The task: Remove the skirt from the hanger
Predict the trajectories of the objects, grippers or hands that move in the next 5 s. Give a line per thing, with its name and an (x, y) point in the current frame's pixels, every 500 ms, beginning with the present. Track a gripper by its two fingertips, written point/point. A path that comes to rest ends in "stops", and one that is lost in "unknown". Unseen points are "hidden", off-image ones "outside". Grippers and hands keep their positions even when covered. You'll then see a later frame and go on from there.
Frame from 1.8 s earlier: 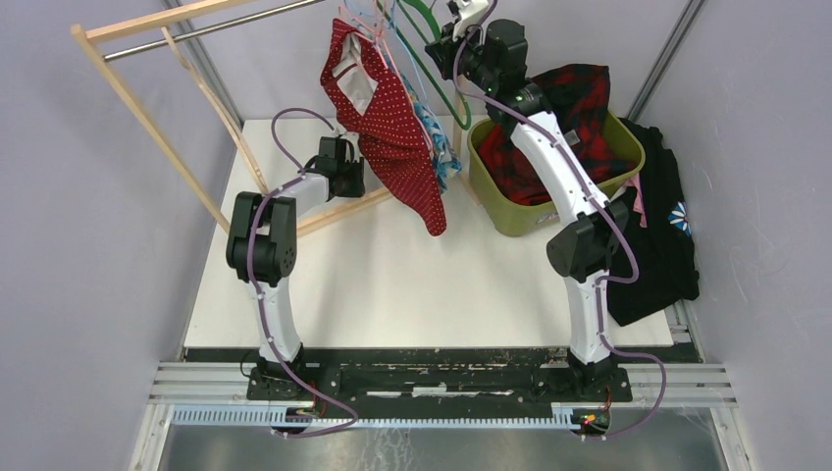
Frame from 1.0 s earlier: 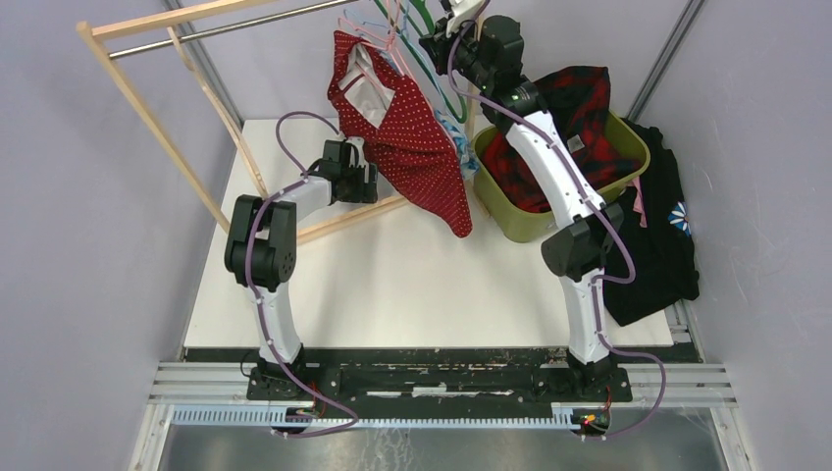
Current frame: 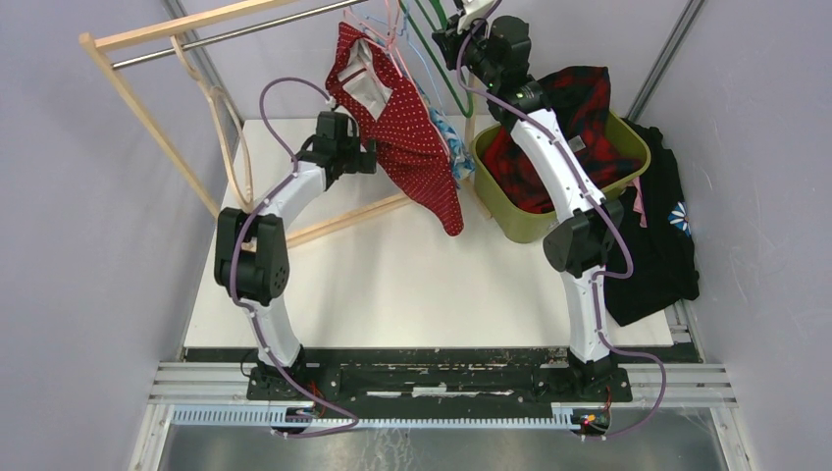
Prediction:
blue floral garment: (442, 133) (425, 133) (435, 137) (449, 141) (449, 138) (449, 137) (445, 138) (436, 143) (438, 148) (439, 146) (449, 142)
green plastic hanger: (437, 46) (436, 44) (435, 51) (434, 57) (425, 56) (419, 55) (424, 53) (437, 48) (444, 47) stops
wooden hanger: (224, 130) (218, 143) (223, 146) (229, 147) (232, 145) (234, 138) (231, 132) (221, 136) (238, 133) stops
robot's left gripper: (340, 161)/(372, 163) (321, 138)/(356, 139) (322, 153)/(357, 154) (321, 167)/(356, 171) (329, 178)/(363, 184) (316, 163)/(354, 166) (358, 99)/(393, 104) (361, 103)/(396, 107) (365, 99)/(400, 102) (359, 115)/(395, 119) (350, 129)/(386, 134)
robot's right gripper: (435, 34)/(435, 34) (432, 42)/(438, 39) (420, 65)/(440, 53) (449, 66)/(482, 44) (471, 69)/(507, 43) (469, 71)/(504, 45) (464, 89)/(496, 64) (437, 146)/(462, 123) (433, 147)/(457, 124) (434, 125)/(455, 105) (391, 134)/(404, 118)

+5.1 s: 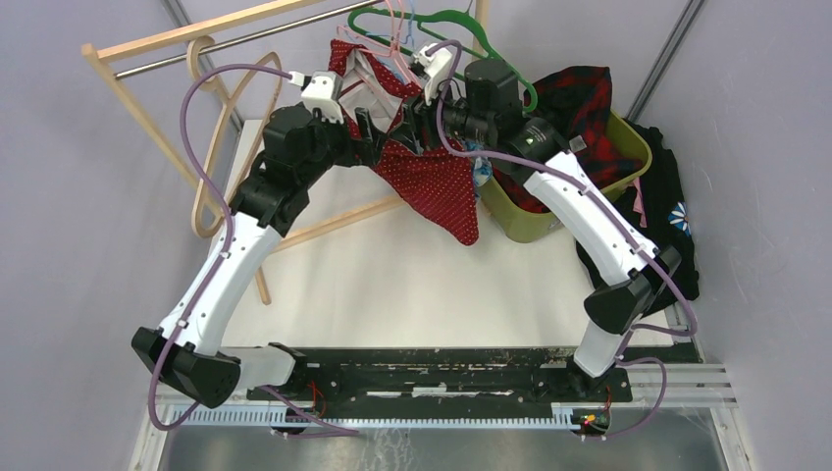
green plastic hanger: (443, 55) (455, 56) (484, 59) (462, 57) (464, 56) (466, 56) (466, 55) (466, 56) (466, 58) (471, 60) (473, 61)
robot's left gripper: (349, 130)/(386, 135) (343, 134)/(380, 141) (339, 140)/(377, 149) (337, 142)/(376, 151) (339, 147)/(377, 156) (339, 150)/(377, 160) (335, 152)/(374, 162) stops
robot's right gripper: (389, 134)/(402, 118) (380, 116)/(394, 100) (381, 102)/(397, 84) (396, 110)/(401, 104) (408, 90)/(427, 68) (404, 102)/(421, 84) (404, 107)/(420, 90) (413, 93)/(431, 74) (415, 101)/(432, 82) (408, 111)/(423, 94) (400, 113)/(408, 104)

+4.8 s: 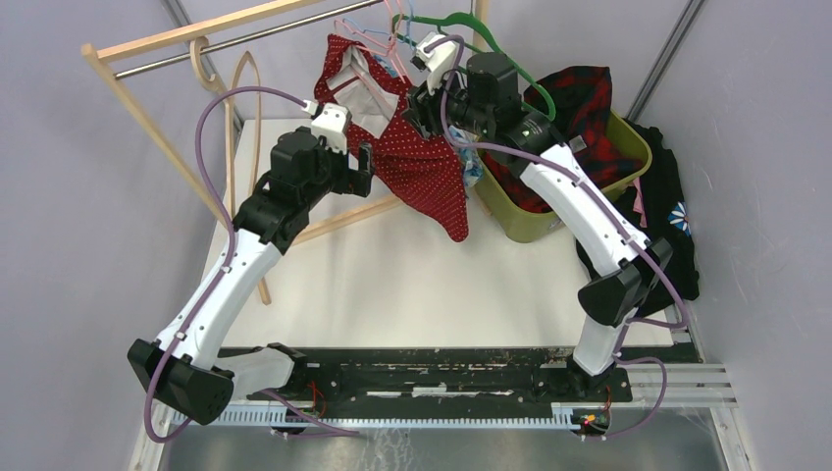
red polka-dot skirt: (400, 134) (391, 140) (385, 145) (388, 140) (388, 135) stops
blue floral garment: (442, 130) (440, 130) (439, 131) (435, 135) (430, 137) (426, 134) (422, 130) (422, 132) (424, 132) hidden hidden
pink wire hanger: (382, 52) (372, 56) (365, 60) (367, 56) (369, 52) (369, 51) (369, 50) (368, 49) (368, 46) (366, 48) (363, 54)
pink wire hanger: (394, 70) (385, 75) stops
robot's left gripper: (335, 157)/(373, 168) (333, 158)/(371, 168) (333, 159)/(371, 169) (333, 160)/(371, 170) (333, 162)/(372, 172) (333, 163)/(371, 175) (333, 163)/(371, 175) (332, 163)/(371, 175) (332, 165)/(370, 178) (329, 169)/(368, 181) (327, 172)/(365, 185)
robot's right gripper: (402, 114)/(416, 99) (403, 107)/(403, 107) (384, 122)/(398, 105) (393, 107)/(415, 80) (385, 97)/(407, 70) (390, 89)/(413, 67) (376, 91)/(397, 67) (366, 94)/(385, 70) (356, 103)/(375, 81) (357, 99)/(377, 78) (361, 115)/(380, 96)

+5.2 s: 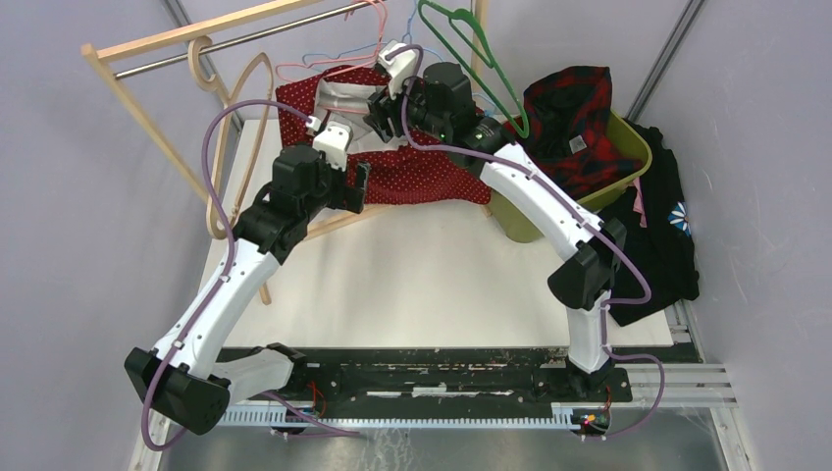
robot's left gripper: (327, 173)/(365, 186) (329, 174)/(367, 187) (330, 175)/(368, 188) (331, 177)/(368, 190) (331, 177)/(368, 191) (332, 180)/(369, 193) (332, 180)/(369, 194) (334, 182)/(370, 195) (336, 178)/(372, 192) (333, 153)/(372, 166) (332, 155)/(371, 168)
robot's right gripper: (363, 119)/(381, 100) (380, 102)/(400, 76) (371, 112)/(389, 88) (370, 111)/(388, 86) (371, 106)/(389, 81) (377, 95)/(397, 68) (382, 99)/(402, 75) (381, 109)/(400, 85) (387, 100)/(408, 72) (392, 95)/(414, 68) (395, 93)/(418, 65)

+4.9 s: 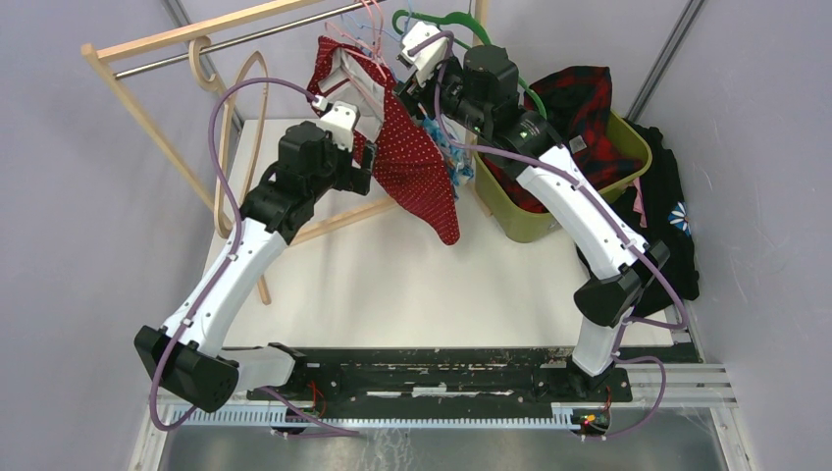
red polka-dot skirt: (391, 135) (394, 141) (397, 147) (399, 143) (392, 140) (383, 138) (377, 141) (375, 143) (379, 143) (383, 143) (386, 142)
blue floral garment: (437, 131) (438, 133) (439, 134) (438, 133) (429, 131) (422, 130) stops
robot's left gripper: (333, 154)/(371, 168) (330, 156)/(368, 169) (328, 126)/(369, 137) (352, 84)/(392, 85) (350, 89)/(390, 86) (335, 103)/(376, 100) (335, 107)/(376, 105) (323, 100)/(366, 98) (335, 99)/(376, 98) (341, 98)/(381, 96) (353, 101)/(391, 98)
robot's right gripper: (395, 93)/(417, 65) (385, 115)/(406, 88) (389, 123)/(409, 91) (422, 137)/(443, 101) (430, 138)/(452, 104) stops

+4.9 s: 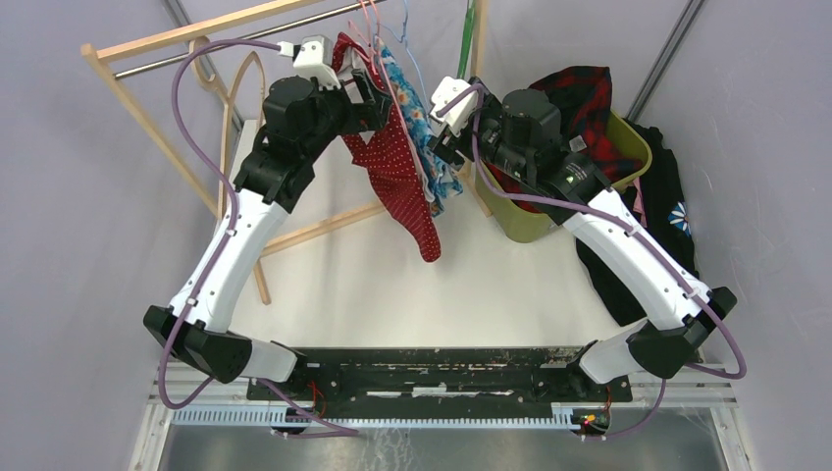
red polka-dot skirt: (387, 143) (374, 134) (362, 132) (365, 126) (360, 122) (354, 118) (350, 124) (347, 134) (343, 128) (336, 111) (330, 93)
blue floral garment: (420, 130) (417, 128) (414, 132) (412, 130) (412, 131) (412, 132) (410, 139) (407, 147) (404, 150) stops
white garment: (402, 131) (395, 122) (384, 123) (385, 126) (384, 127) (384, 129) (379, 137) (374, 147) (371, 151) stops
wooden hanger: (237, 138) (237, 138) (237, 138) (237, 135) (235, 136) (233, 138) (233, 147) (233, 160) (232, 166) stops
pink wire hanger: (368, 51) (365, 46) (362, 41) (363, 39) (352, 44) (341, 48) (326, 61) (311, 76) (301, 80) (295, 73) (289, 66)
pink wire hanger: (387, 74) (384, 72) (378, 70) (374, 74) (376, 73) (377, 72) (375, 79) (372, 89) (369, 93) stops
wooden clothes rack: (282, 134) (282, 134) (282, 134) (282, 134) (282, 134) (282, 134) (282, 141) (281, 151) (280, 156) stops
robot's left gripper: (353, 100)/(391, 97) (339, 103)/(380, 101) (329, 92)/(372, 96) (362, 83)/(362, 83) (355, 79)/(355, 79) (347, 79)/(347, 79) (351, 67)/(351, 67) (330, 96)/(330, 96) (303, 142)/(303, 142) (311, 126)/(311, 126) (304, 89)/(304, 89)

